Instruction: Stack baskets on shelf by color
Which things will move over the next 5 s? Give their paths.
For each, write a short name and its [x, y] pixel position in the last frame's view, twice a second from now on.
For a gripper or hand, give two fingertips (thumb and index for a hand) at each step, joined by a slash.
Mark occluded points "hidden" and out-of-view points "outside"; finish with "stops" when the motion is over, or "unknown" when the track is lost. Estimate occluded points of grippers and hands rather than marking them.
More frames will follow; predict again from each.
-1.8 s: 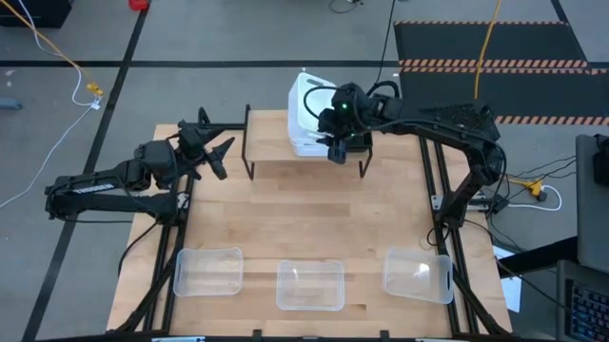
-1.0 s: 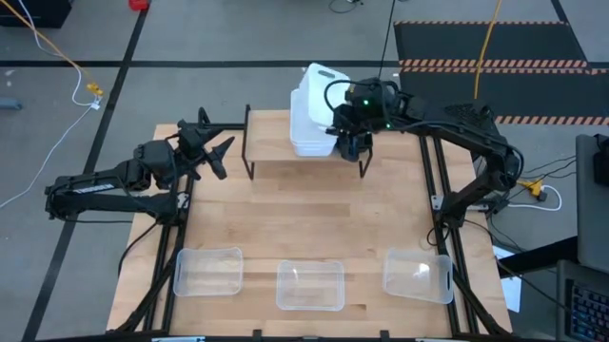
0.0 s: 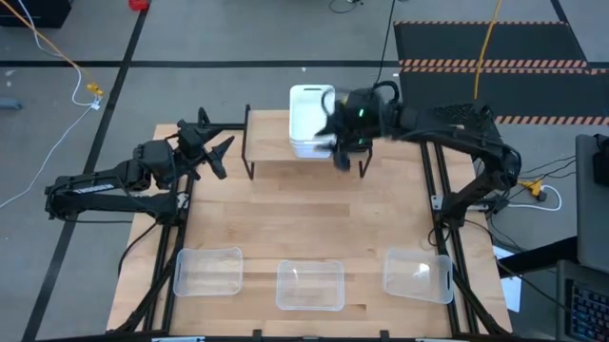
robot's left gripper: [225, 126]/[234, 136] [229, 144]/[236, 153] [252, 190]/[256, 200] [252, 241]/[256, 249] [241, 281]/[246, 283] [232, 273]/[237, 275] [242, 242]/[246, 246] [258, 201]/[262, 207] [263, 187]/[267, 193] [250, 167]/[254, 173] [244, 159]/[249, 165]
robot's right gripper: [314, 148]/[314, 138] [306, 208]/[302, 198] [314, 222]/[308, 213] [321, 219]/[315, 209] [316, 218]/[310, 210] [316, 218]/[310, 209] [337, 215]/[332, 206] [385, 231]/[384, 222] [418, 259]/[418, 254] [417, 264]/[416, 259] [438, 266]/[438, 261]

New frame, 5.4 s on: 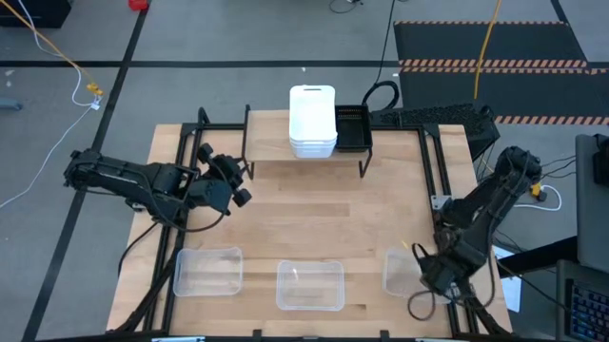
clear plastic basket: [418, 275] [417, 276] [415, 277] [403, 286] [392, 295] [395, 295] [399, 295] [399, 291] [384, 266] [338, 237] [267, 168]
clear plastic basket: [310, 285] [310, 285] [310, 285] [310, 285] [310, 285] [310, 285] [310, 285] [310, 285] [310, 285] [296, 284] [296, 284]
robot's left gripper: [244, 158]/[249, 164] [244, 157]/[248, 163] [243, 155]/[248, 161] [243, 155]/[248, 161] [243, 155]/[248, 161] [240, 149]/[246, 154] [241, 142]/[247, 147] [242, 141]/[247, 146] [243, 141]/[248, 146] [232, 143]/[238, 147] [218, 139]/[224, 143]
robot's right gripper: [454, 273]/[452, 268] [453, 266]/[450, 262] [462, 265]/[453, 255] [436, 260]/[427, 254] [426, 259]/[417, 253] [426, 288]/[417, 282] [438, 288]/[429, 279] [437, 302]/[427, 293] [414, 288]/[414, 288] [367, 267]/[366, 267] [303, 202]/[303, 202]

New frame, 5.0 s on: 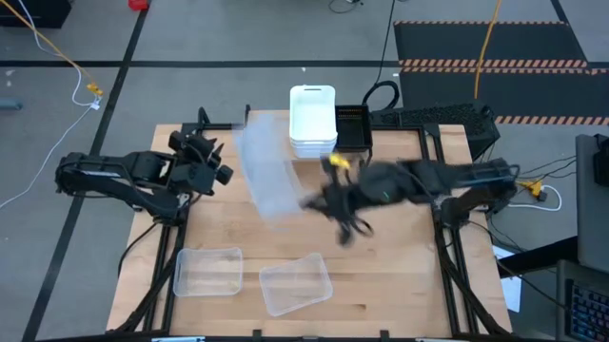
clear plastic basket: [267, 168] [265, 86] [263, 102] [265, 116] [268, 128] stops
clear plastic basket: [296, 284] [296, 284] [296, 284] [296, 284] [296, 284] [296, 284] [295, 286] [293, 287] [293, 288] [294, 287] [285, 256]
robot's right gripper: [303, 202]/[303, 202] [269, 127]/[269, 127] [272, 137]/[272, 137] [273, 145]/[274, 143] [274, 145]/[275, 138] [298, 210]/[294, 203] [330, 261]/[323, 258] [326, 254]/[319, 253] [325, 267]/[318, 267] stops

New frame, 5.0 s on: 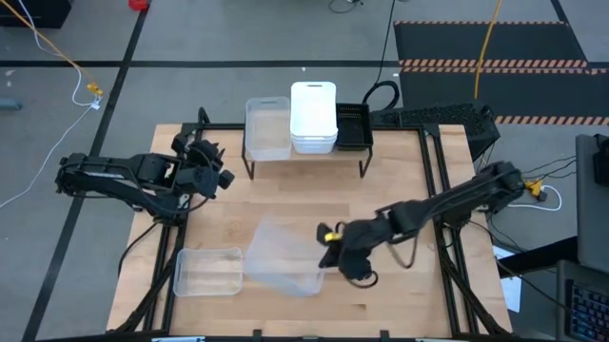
clear plastic basket: [285, 256] [298, 153] [305, 95] [284, 96] [267, 99] [266, 112] [268, 120] [268, 121] [269, 120] [269, 120] [269, 111]
robot's left gripper: [219, 143]/[225, 148] [219, 144]/[225, 149] [219, 144]/[225, 149] [218, 143]/[224, 148] [218, 143]/[224, 148] [218, 143]/[224, 148] [216, 137]/[222, 141] [225, 140]/[230, 145] [256, 123]/[262, 136] [267, 130]/[267, 144] [261, 136]/[261, 140]
robot's right gripper: [320, 266]/[320, 266] [317, 201]/[317, 201] [295, 118]/[295, 118] [269, 111]/[269, 111] [276, 128]/[276, 127] [278, 138]/[279, 136] [271, 145]/[271, 138] [306, 170]/[304, 162] [326, 220]/[324, 213] [338, 226]/[336, 220] [338, 225]/[336, 219]

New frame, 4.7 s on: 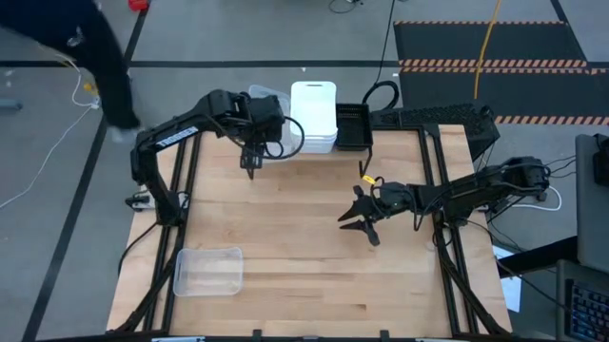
clear plastic basket: [269, 120] [268, 105] [261, 98] [259, 108] [265, 124] stops
clear plastic basket: [208, 272] [208, 272] [208, 272] [208, 272] [208, 272] [208, 272] [208, 272] [208, 272] [209, 270] [215, 257] [241, 226]
robot's left gripper: [261, 132]/[261, 145] [259, 135]/[259, 136] [260, 128]/[260, 128] [259, 138]/[259, 138] [257, 149]/[257, 150] [248, 136]/[251, 149] [241, 154]/[246, 163] [237, 220]/[245, 224] [238, 257]/[246, 259] [252, 259]/[253, 259] [261, 229]/[261, 229]
robot's right gripper: [339, 226]/[337, 220] [338, 225]/[336, 219] [338, 225]/[336, 219] [339, 229]/[337, 223] [338, 229]/[336, 222] [338, 228]/[336, 222] [338, 228]/[336, 221] [335, 218]/[333, 211] [334, 210]/[333, 203] stops

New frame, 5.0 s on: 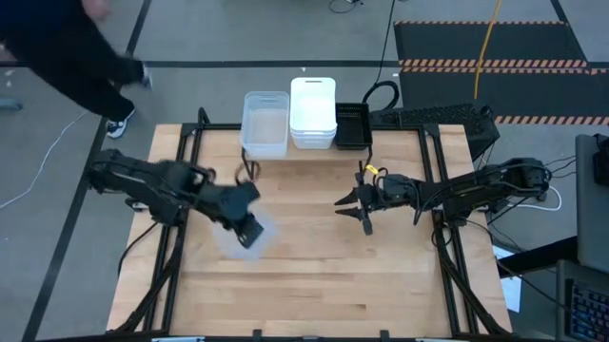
clear plastic basket: [241, 226] [227, 180] [233, 144] [244, 91] [265, 106] [265, 111] stops
human hand: [94, 17]/[104, 16] [90, 130]/[102, 130] [51, 276]/[63, 273] outside outside outside outside outside outside outside outside
robot's left gripper: [261, 229]/[261, 229] [246, 181]/[246, 181] [246, 155]/[246, 155] [259, 123]/[259, 123] [265, 138]/[265, 138] [264, 135]/[265, 140] [250, 115]/[253, 127] [234, 137]/[241, 147] [239, 159]/[245, 168] [228, 161]/[233, 169] [228, 166]/[233, 174]
robot's right gripper: [334, 210]/[333, 204] [334, 211]/[333, 205] [334, 211]/[333, 205] [334, 211]/[333, 205] [334, 212]/[334, 206] [334, 211]/[333, 205] [334, 211]/[333, 205] [343, 200]/[343, 192] [391, 182]/[390, 174] [408, 195]/[406, 187] [396, 207]/[393, 200]

